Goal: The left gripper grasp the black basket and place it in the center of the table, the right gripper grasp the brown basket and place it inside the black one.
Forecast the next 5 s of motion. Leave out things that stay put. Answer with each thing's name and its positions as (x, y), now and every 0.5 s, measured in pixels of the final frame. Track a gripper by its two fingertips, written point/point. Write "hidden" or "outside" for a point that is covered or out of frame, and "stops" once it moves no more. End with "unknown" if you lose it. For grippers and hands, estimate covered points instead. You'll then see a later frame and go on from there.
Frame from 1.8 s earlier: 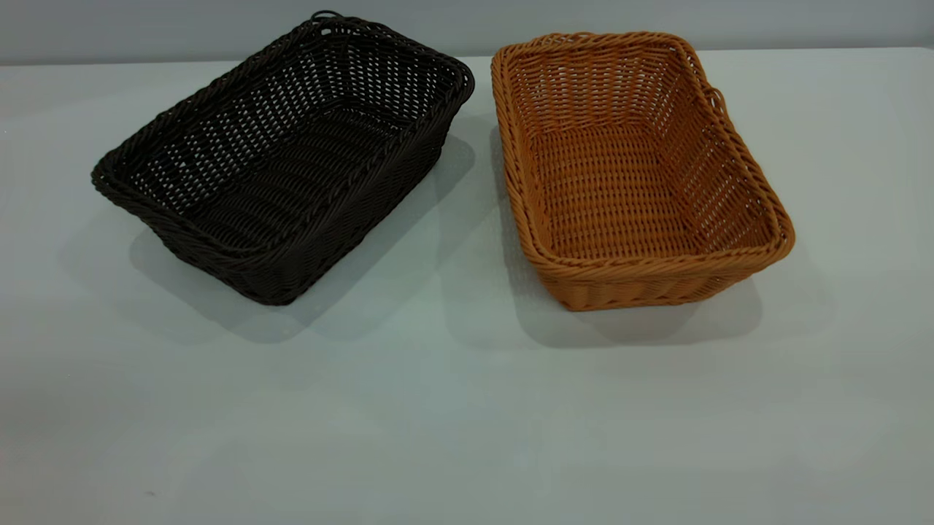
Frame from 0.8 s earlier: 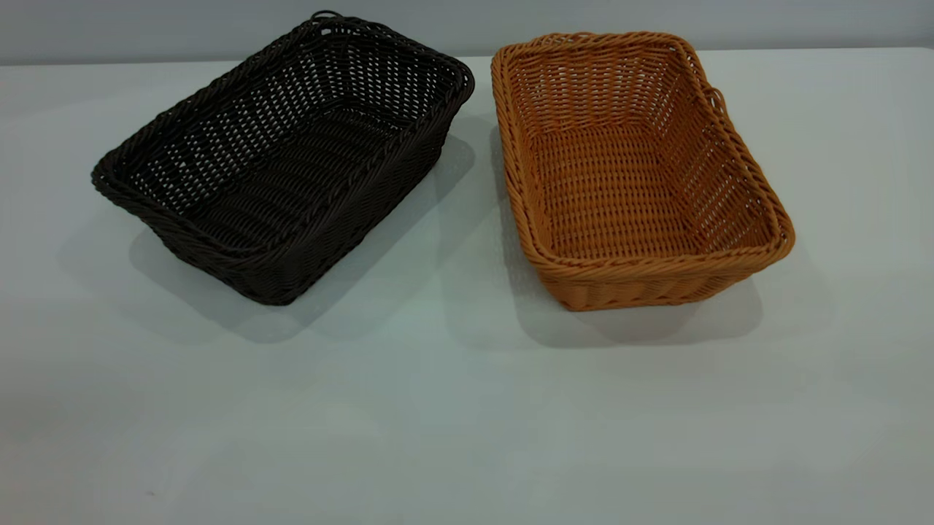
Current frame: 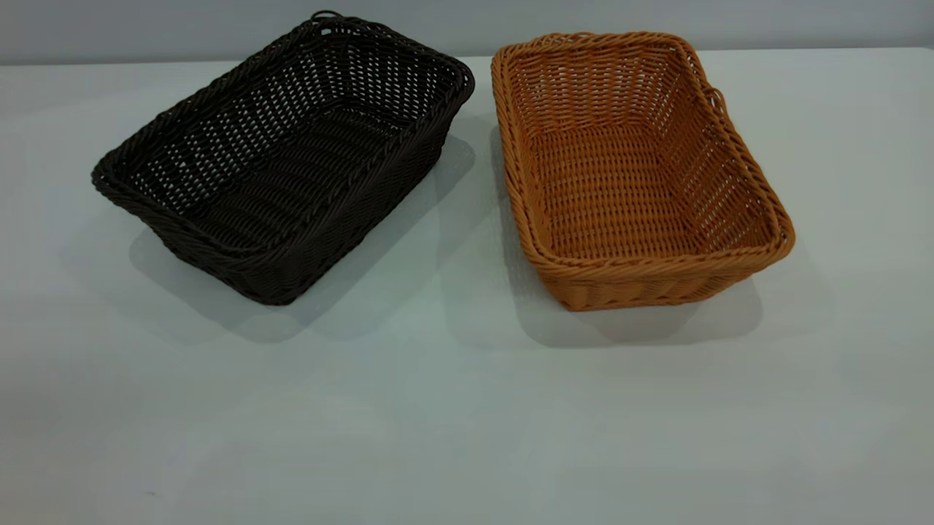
black wicker basket: (286, 159) (286, 159) (286, 159) (286, 159) (286, 159) (286, 159) (304, 171) (283, 151) (262, 131) (242, 112) (194, 134)
brown wicker basket: (632, 172) (632, 172) (632, 172) (632, 172) (632, 172) (632, 172) (635, 172) (634, 172) (633, 171) (632, 171) (640, 105)
robot's left gripper: outside outside outside outside (183, 54)/(227, 68) (234, 112)/(272, 126) (283, 136)/(300, 143) (228, 73)/(245, 77) (235, 59)/(252, 61) (229, 56)/(246, 59) (186, 59)/(202, 62)
robot's right gripper: outside outside outside outside outside outside (924, 152)/outside (754, 166)/(807, 233) (636, 240)/(684, 300) (643, 251)/(676, 302) (684, 244)/(689, 252)

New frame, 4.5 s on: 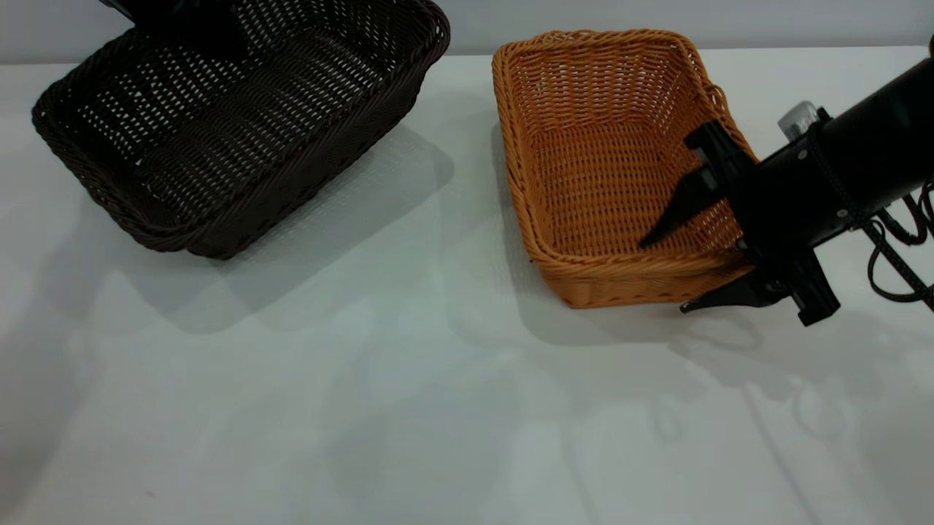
black wicker basket: (241, 111) (192, 135) (229, 164) (368, 215) (428, 264) (432, 279) stops
brown wicker basket: (632, 171) (640, 102) (676, 38) (724, 0) (722, 0) (720, 0) (622, 40) (520, 81) (418, 122) (410, 182) (428, 227)
robot's left gripper: (229, 56)/(246, 58) (185, 60)/(202, 63) (245, 105)/(250, 115) (448, 152)/(451, 167) (488, 197)/(493, 212) (484, 189)/(496, 220) (379, 83)/(409, 111) (165, 23)/(206, 30) (135, 12)/(172, 21) stops
robot's right gripper: (644, 253)/(676, 303) (686, 242)/(691, 249) (770, 122)/(774, 129) (827, 75)/(831, 82) (826, 70)/(830, 78) (825, 71)/(829, 79) (845, 37)/(849, 44) (787, 83)/(794, 89) (630, 137)/(638, 142) (594, 187)/(603, 191) (616, 223)/(625, 227)

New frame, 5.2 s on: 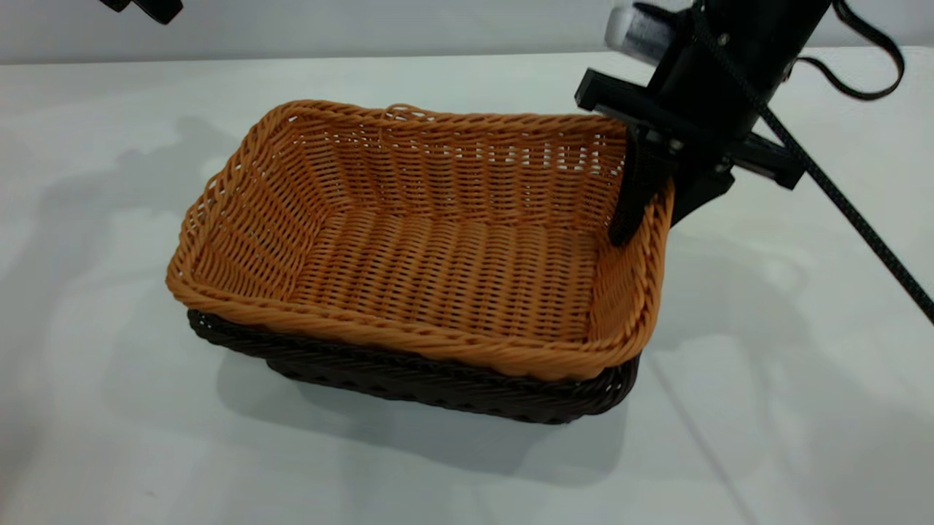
black wicker basket: (429, 284) (460, 283) (491, 281) (521, 280) stops
brown wicker basket: (432, 244) (464, 241) (495, 239) (527, 236) stops
robot's left gripper: (138, 10)/(174, 20) (140, 10)/(177, 19) (148, 10)/(184, 17) outside outside outside stops
robot's right gripper: (615, 246)/(625, 250) (630, 246)/(673, 253) (653, 202)/(703, 200) (689, 154)/(756, 144) outside outside stops

